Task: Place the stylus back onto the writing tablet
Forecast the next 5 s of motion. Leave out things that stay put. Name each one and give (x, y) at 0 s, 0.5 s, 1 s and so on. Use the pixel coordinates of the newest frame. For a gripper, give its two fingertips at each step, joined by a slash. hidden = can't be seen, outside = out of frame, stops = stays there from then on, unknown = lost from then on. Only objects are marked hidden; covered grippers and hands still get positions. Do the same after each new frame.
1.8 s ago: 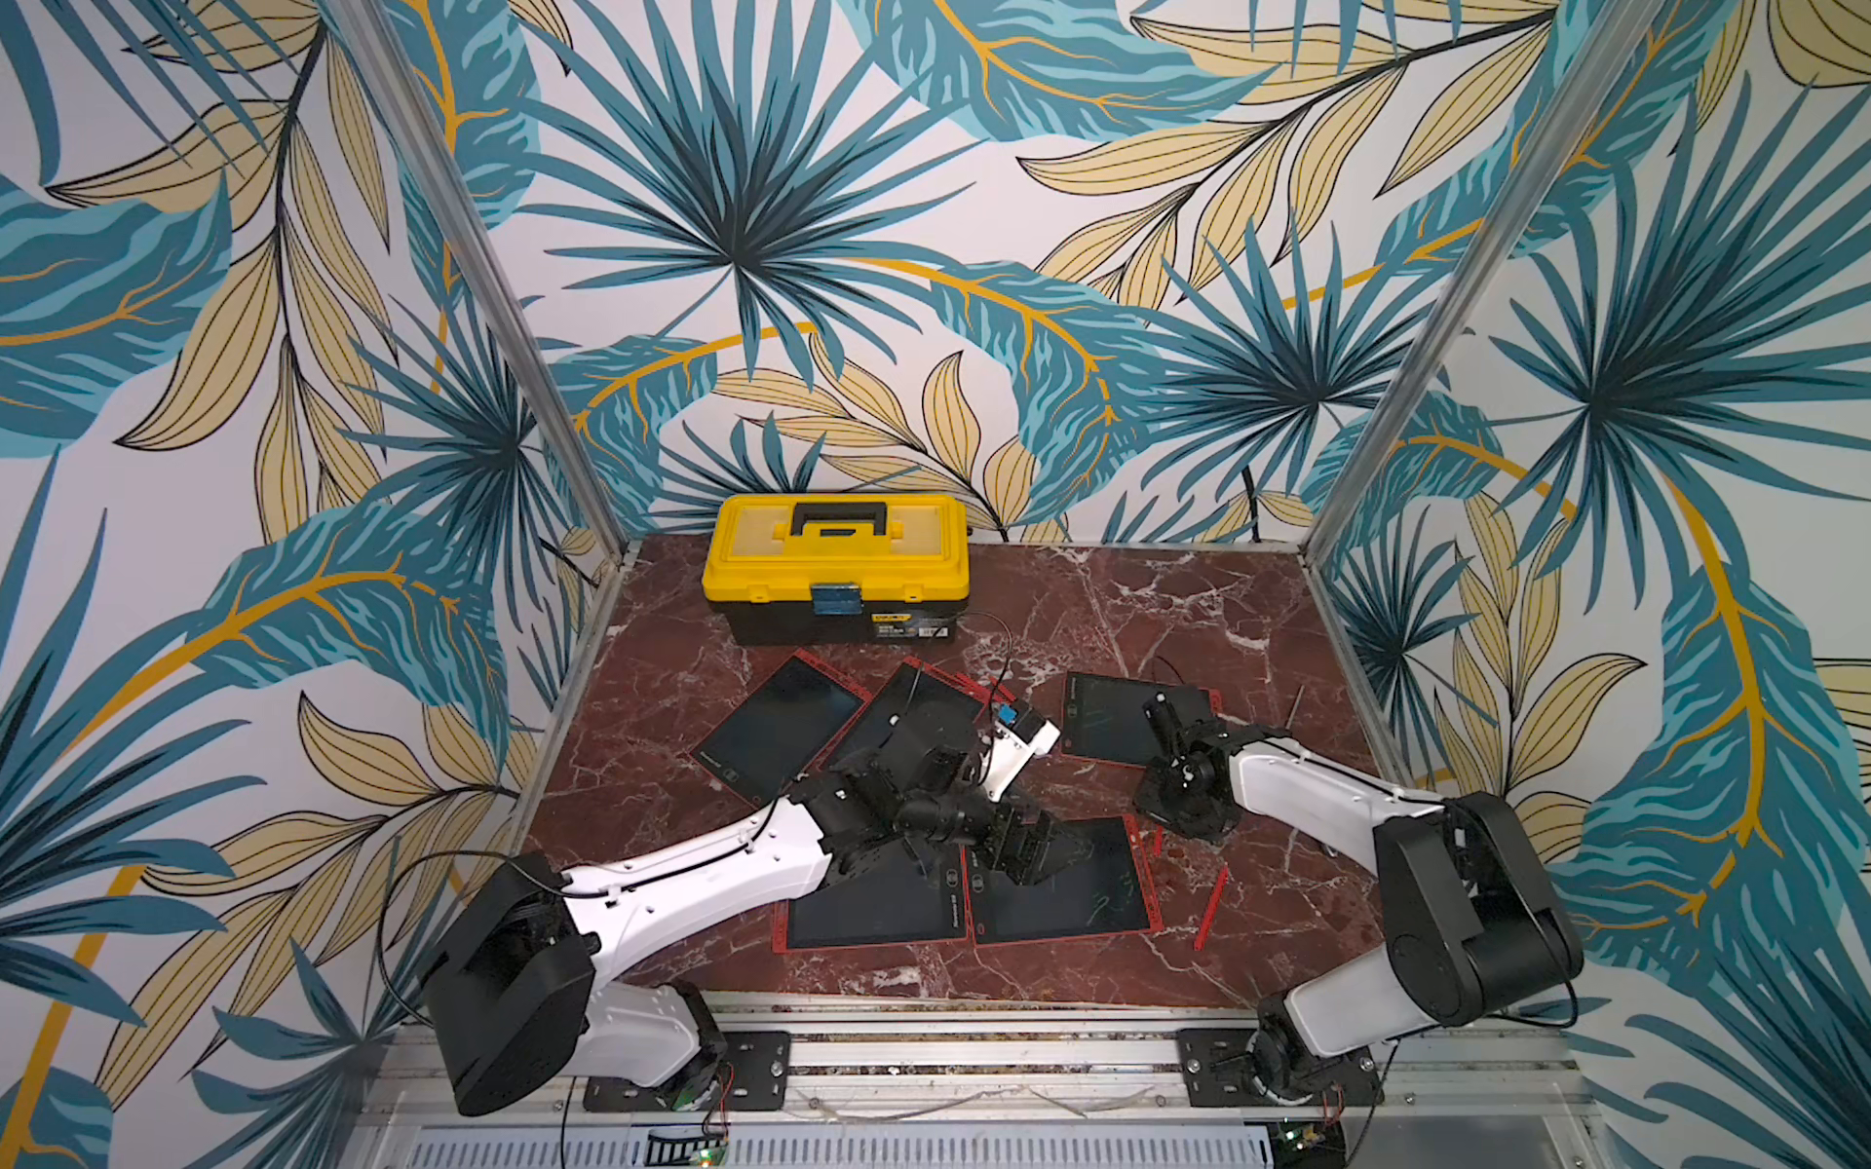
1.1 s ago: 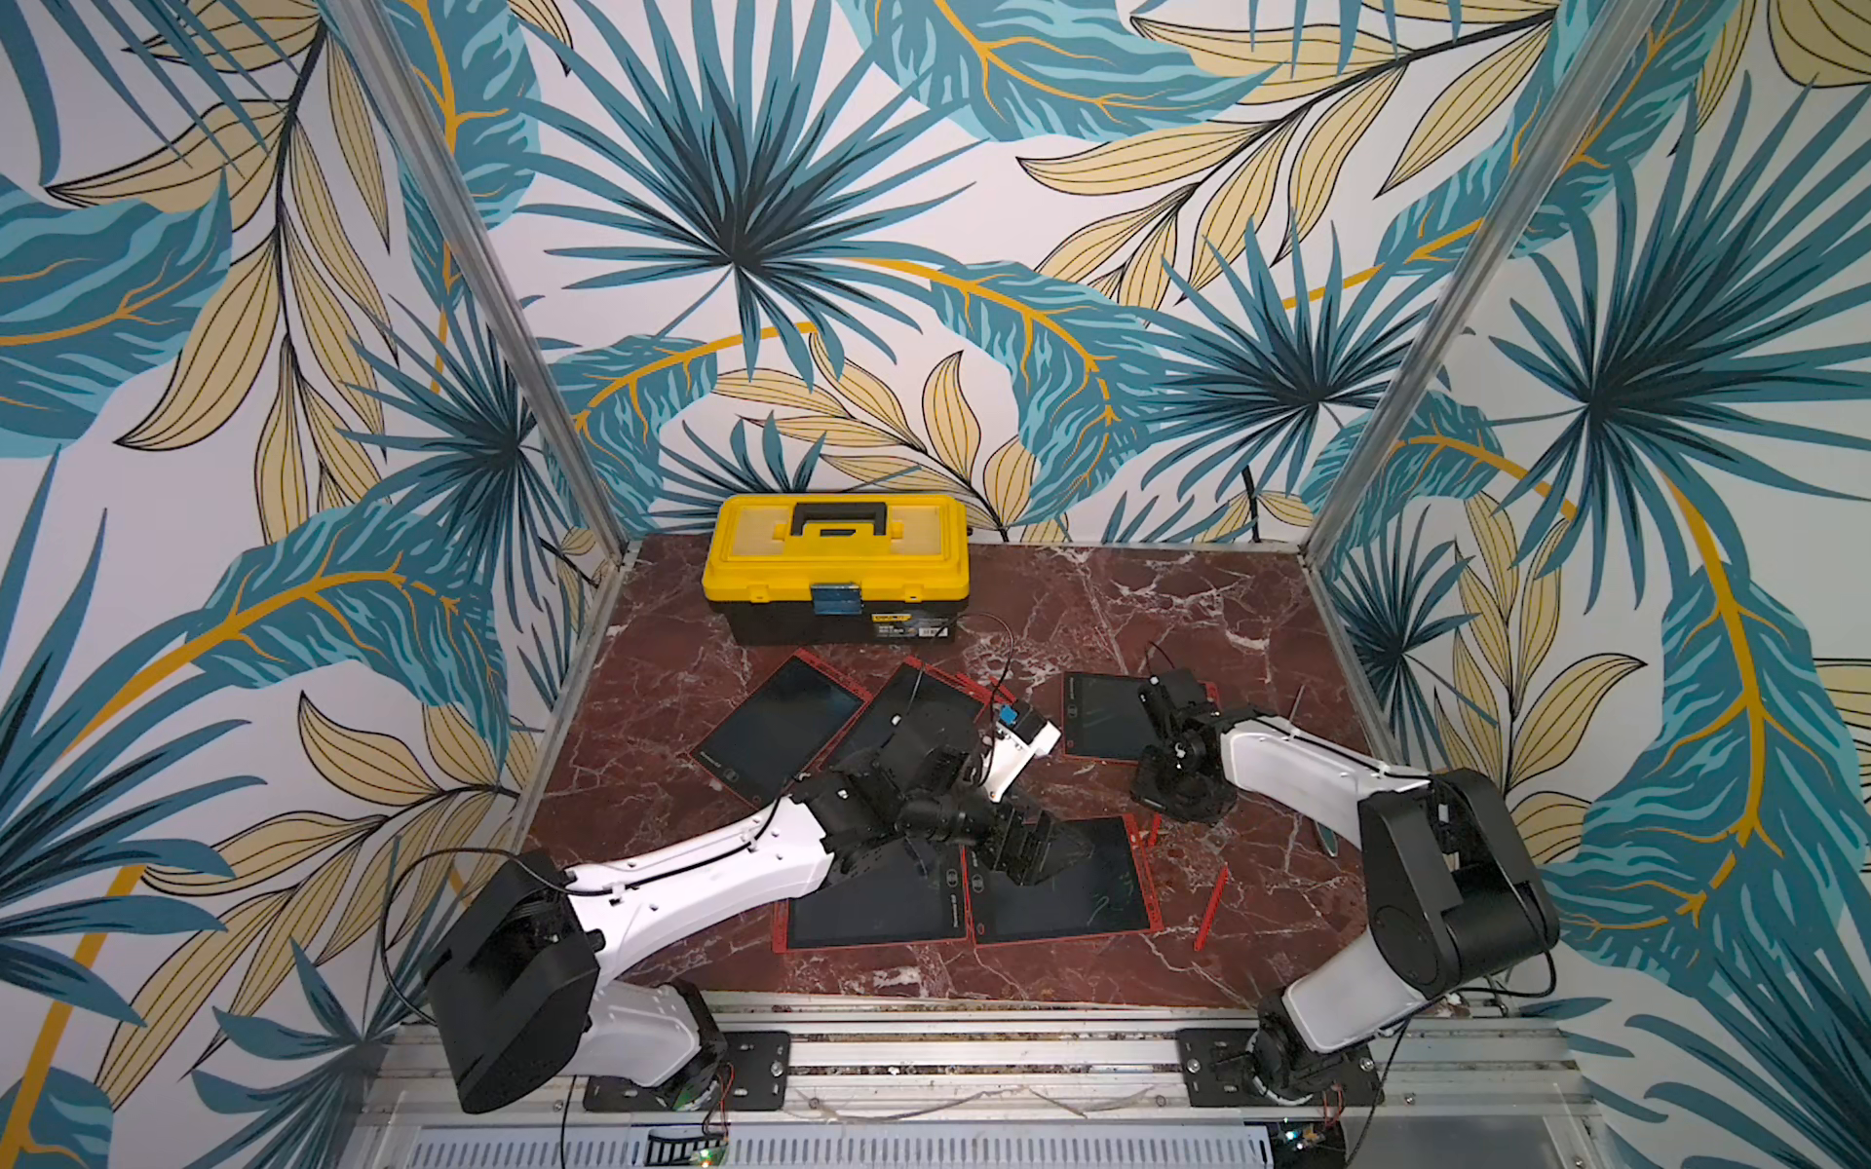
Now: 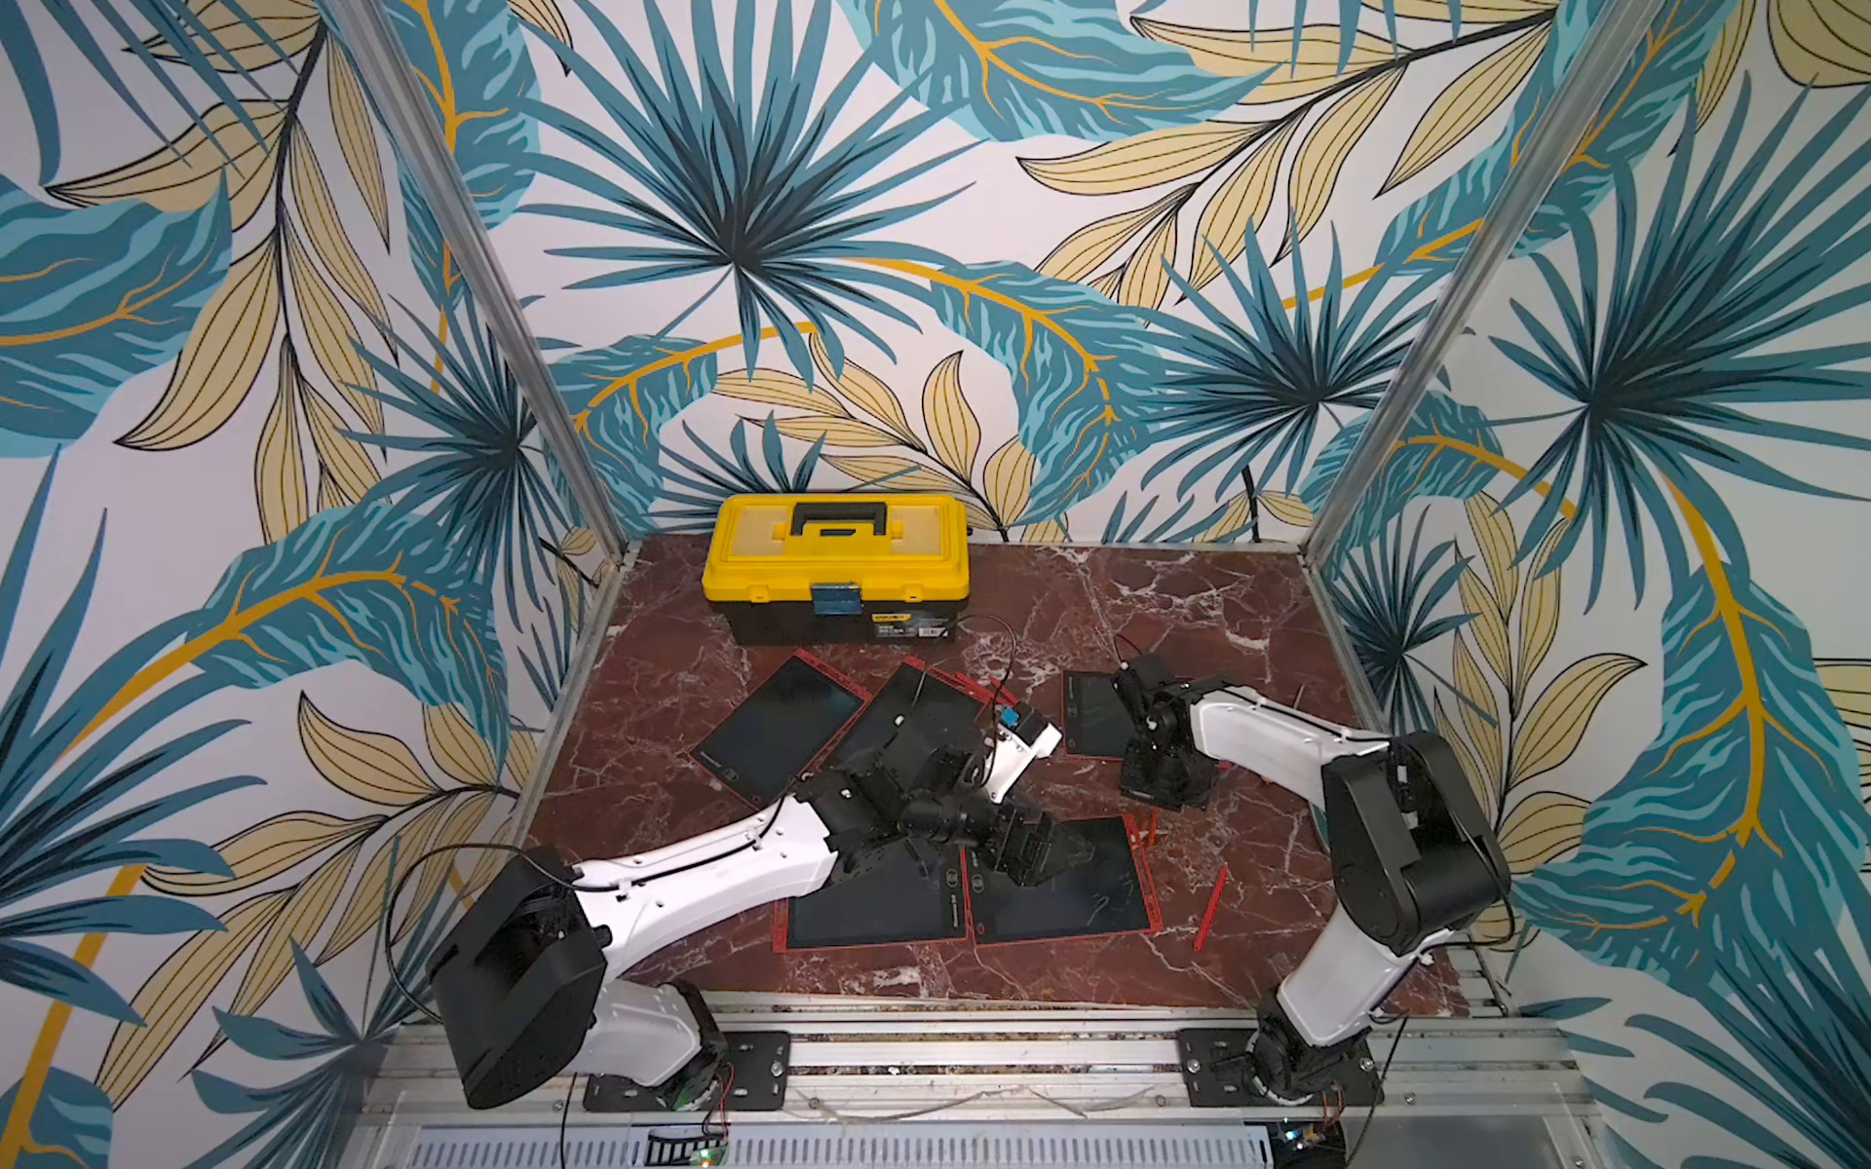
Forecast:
right gripper: (1128, 801)/(1143, 810) (1123, 801)/(1137, 810) (1114, 801)/(1128, 810) (1109, 801)/(1124, 810) (1105, 801)/(1119, 810) (1104, 805)/(1118, 814) (1108, 815)/(1122, 825) (1113, 825)/(1125, 837) (1117, 845)/(1129, 856) (1119, 860)/(1130, 872) (1117, 862)/(1128, 874)

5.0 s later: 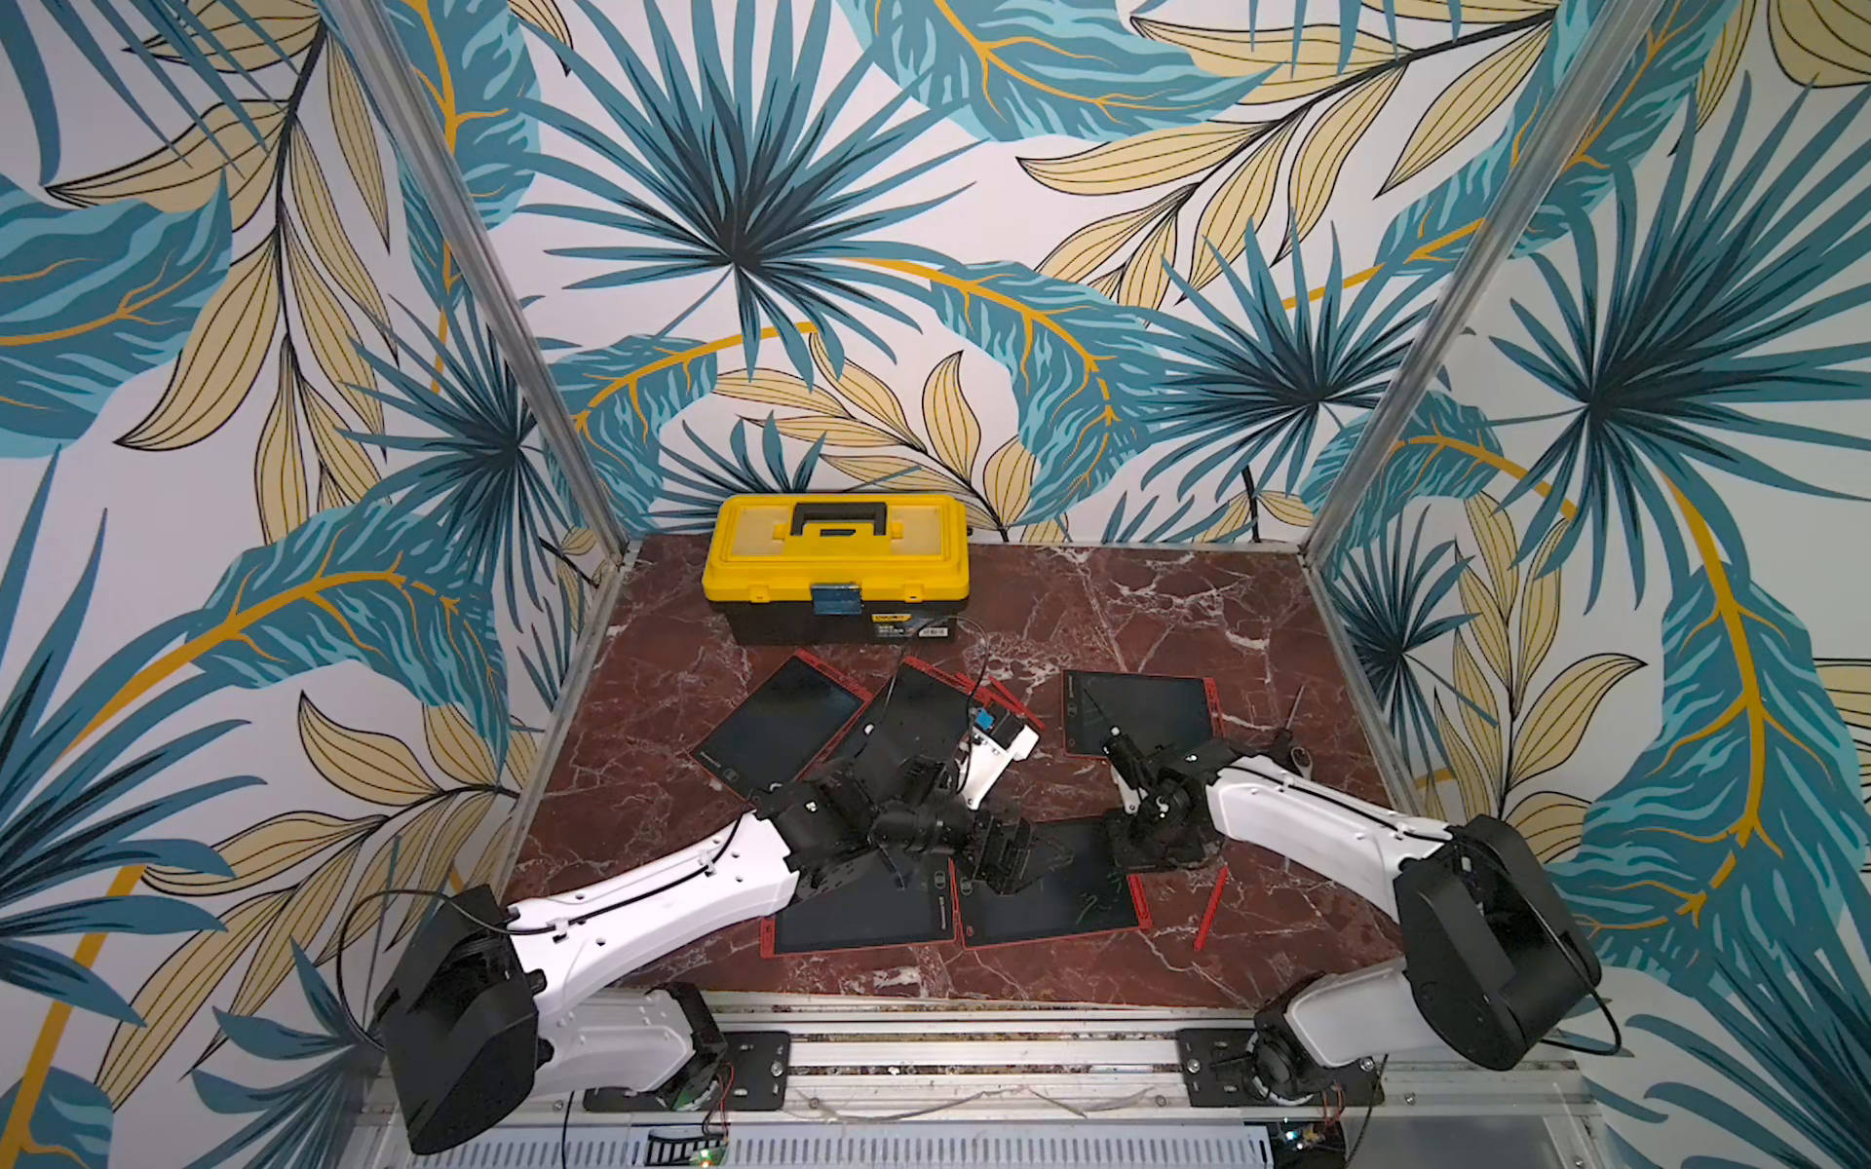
left gripper: (1052, 883)/(1067, 853) (1052, 883)/(1067, 853) (1052, 883)/(1067, 853) (1052, 883)/(1067, 853) (1052, 883)/(1067, 853) (1052, 882)/(1067, 853) (1052, 878)/(1064, 848) (1062, 872)/(1078, 845) (1073, 852)/(1093, 826) stops
right gripper: (1117, 862)/(1128, 874) (1119, 867)/(1131, 876) (1117, 868)/(1129, 877) (1112, 866)/(1124, 874) (1104, 862)/(1116, 870) (1105, 858)/(1118, 868) (1120, 849)/(1139, 868) (1144, 864)/(1166, 887) (1182, 896)/(1205, 919) stops

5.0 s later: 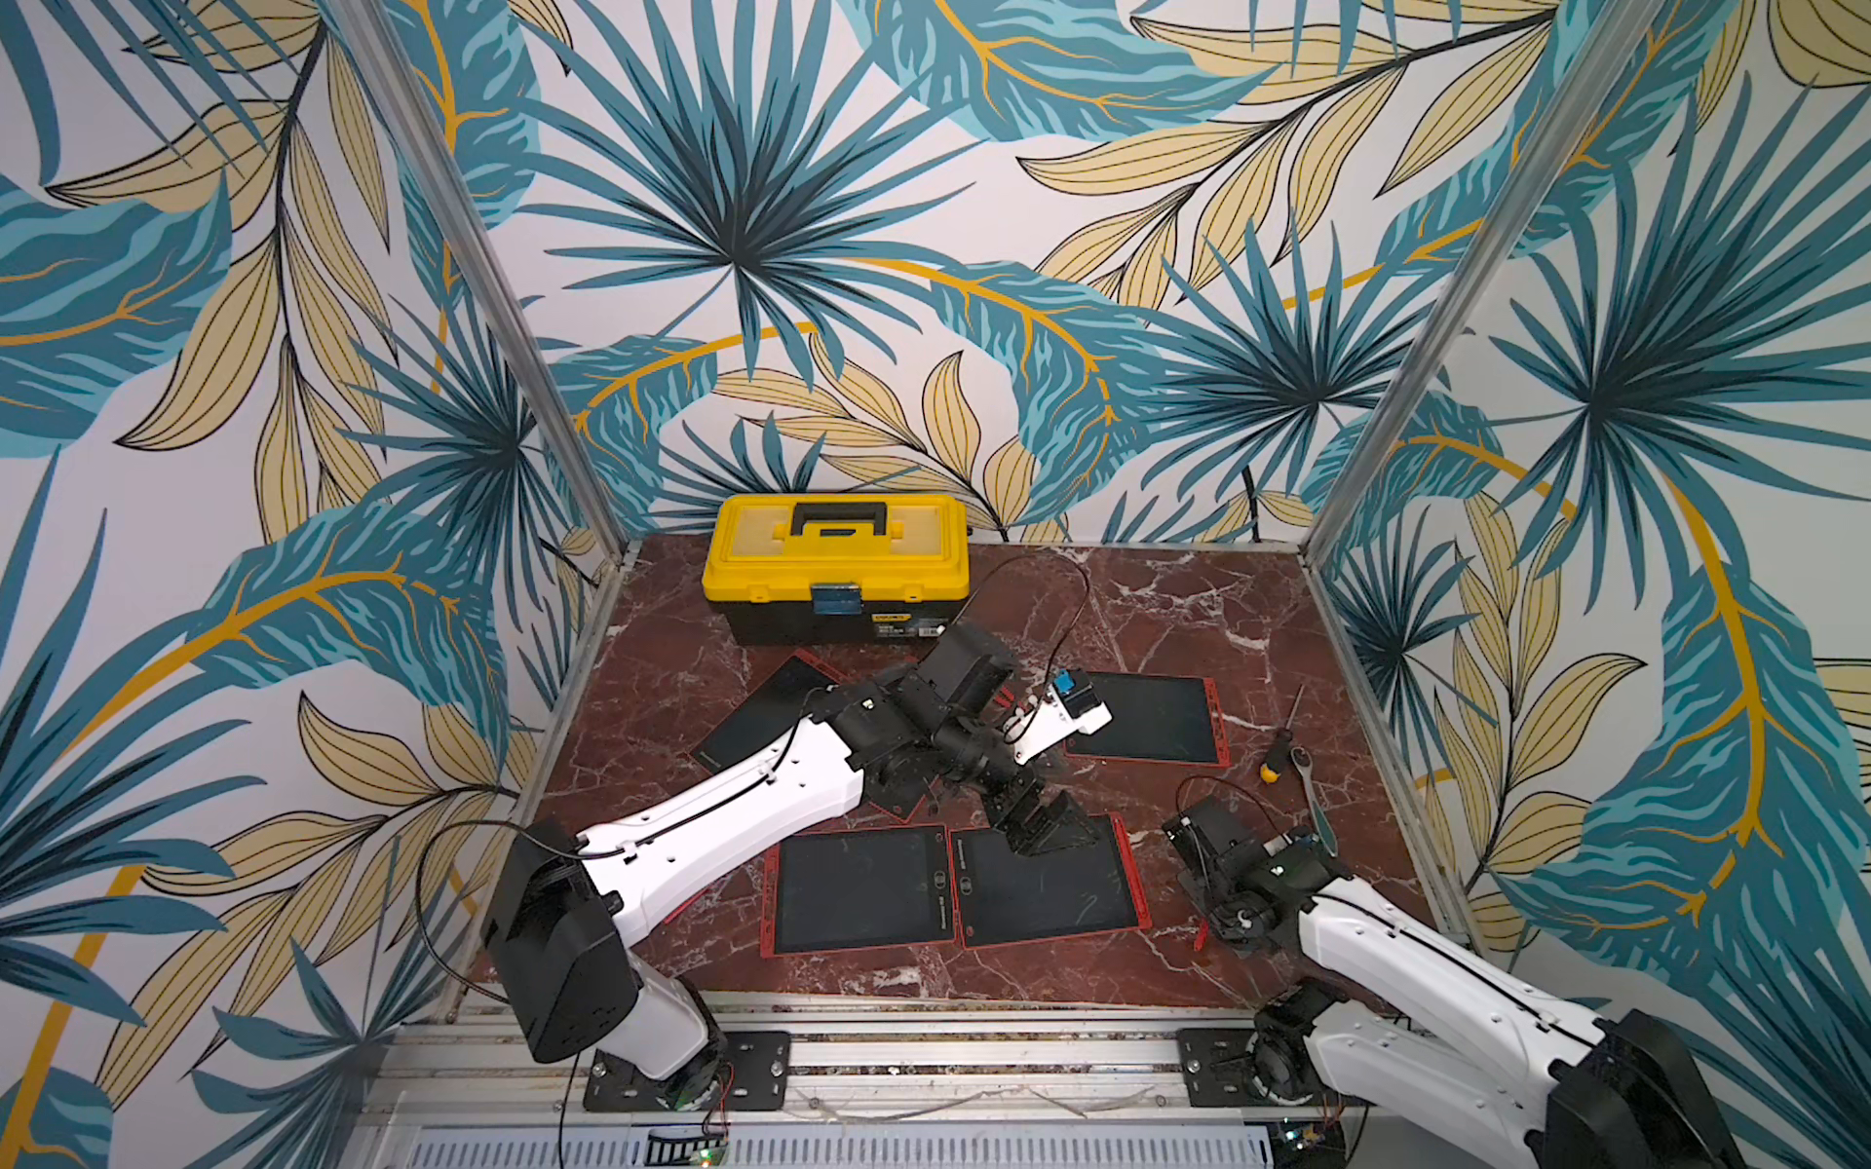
red stylus: (1210, 906) (1187, 893) (1175, 885) stops
left gripper: (1079, 850)/(1099, 827) (1066, 838)/(1089, 812) (1040, 835)/(1064, 805) (1039, 843)/(1057, 814) (1085, 857)/(1093, 831) (1147, 862)/(1150, 837) (1170, 860)/(1174, 838) (1173, 878)/(1181, 860) (1169, 888)/(1181, 874) (1168, 867)/(1180, 849) (1110, 824)/(1129, 800)
right gripper: (1190, 906)/(1210, 924) (1171, 881)/(1192, 896) (1155, 845)/(1175, 861) (1140, 801)/(1155, 823) (1152, 785)/(1161, 814) (1206, 807)/(1215, 840) (1236, 818)/(1245, 853) (1231, 820)/(1240, 855) (1230, 817)/(1238, 852) (1223, 826)/(1234, 859) (1198, 855)/(1211, 882)

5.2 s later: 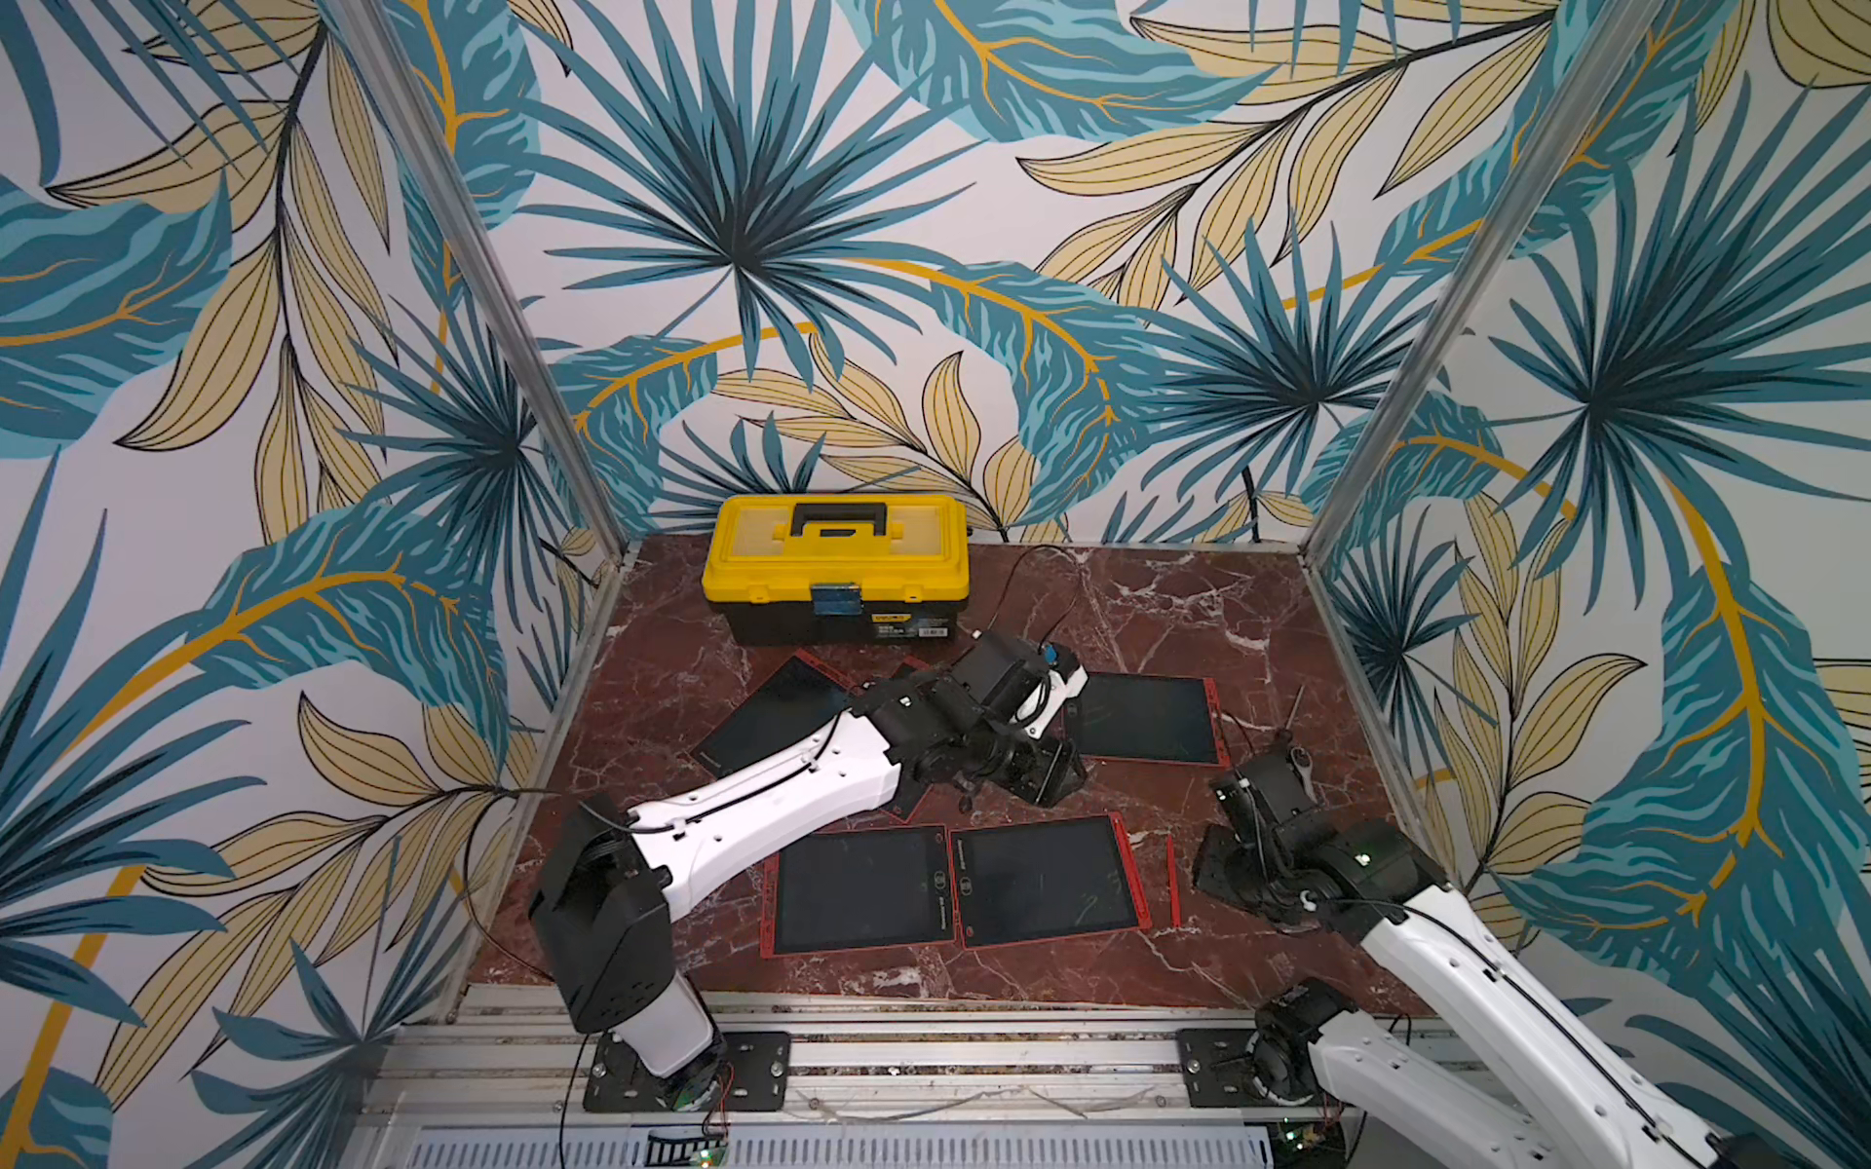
red stylus: (1172, 883) (1172, 883) (1170, 883) (1152, 864) (1137, 844) (1132, 832) (1133, 825) (1134, 818) hidden hidden hidden
right gripper: (1184, 868)/(1199, 891) (1155, 877)/(1175, 894) (1147, 857)/(1168, 875) (1131, 831)/(1150, 846) (1121, 807)/(1137, 820) (1116, 796)/(1131, 808) (1115, 794)/(1130, 806) (1114, 792)/(1128, 804) (1109, 790)/(1124, 802) stops

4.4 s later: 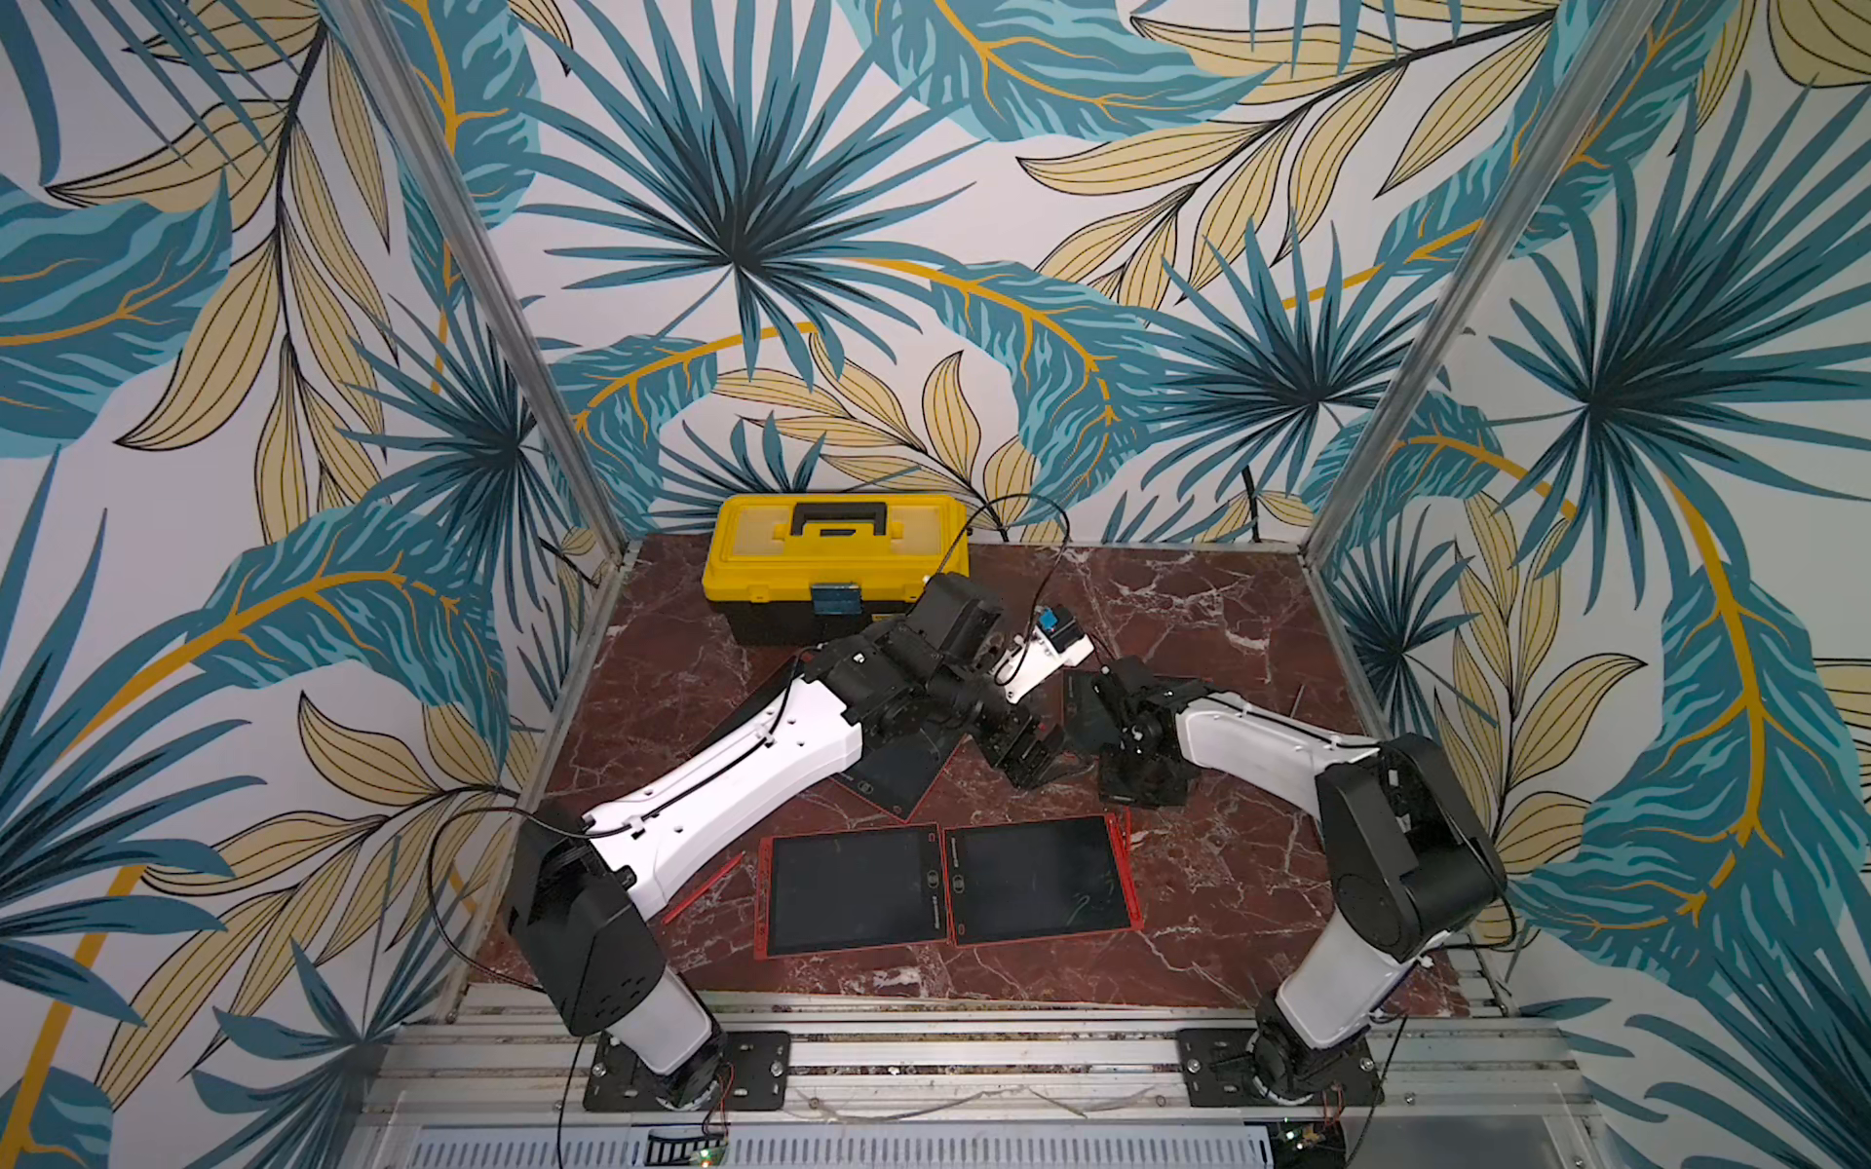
red stylus: hidden hidden hidden hidden (1161, 760) (1172, 752) (1192, 740) (1212, 727) stops
right gripper: (1105, 789)/(1120, 801) (1099, 788)/(1114, 800) (1093, 787)/(1108, 799) (1088, 786)/(1102, 798) (1131, 744)/(1146, 754) (1161, 721)/(1175, 730) (1181, 711)/(1195, 718) (1201, 701)/(1215, 707) stops

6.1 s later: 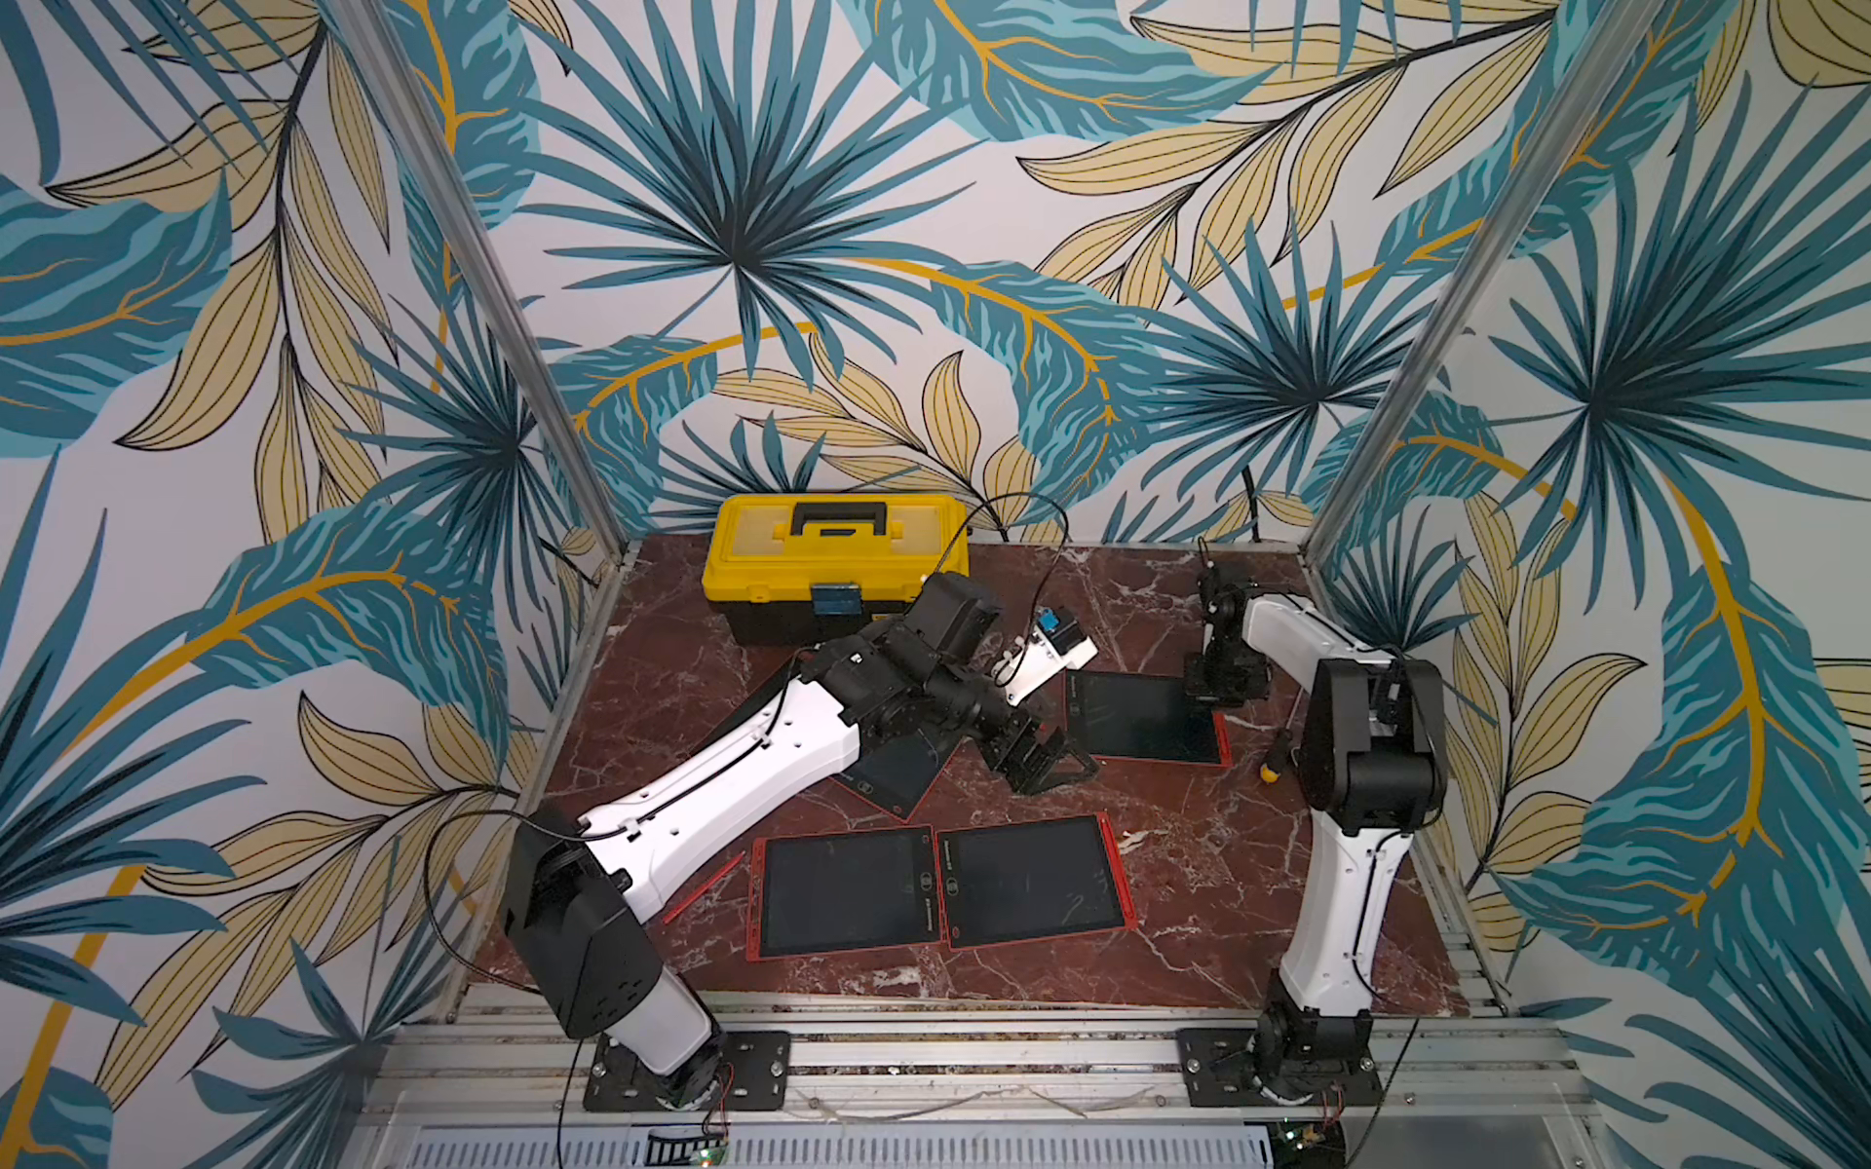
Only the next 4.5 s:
left gripper: (1067, 789)/(1096, 766) (1067, 789)/(1096, 766) (1067, 789)/(1096, 766) (1067, 789)/(1096, 766) (1067, 789)/(1096, 766) (1064, 793)/(1091, 768) (1060, 799)/(1082, 772) (1052, 806)/(1072, 777) (1036, 816)/(1054, 786) (1020, 824)/(1038, 792)
right gripper: (1199, 698)/(1213, 704) (1206, 698)/(1221, 706) (1210, 700)/(1225, 708) (1210, 701)/(1225, 710) (1212, 704)/(1226, 713) (1205, 709)/(1220, 723) (1197, 705)/(1212, 726) (1196, 695)/(1211, 716) (1162, 702)/(1178, 726) (1120, 704)/(1137, 728)

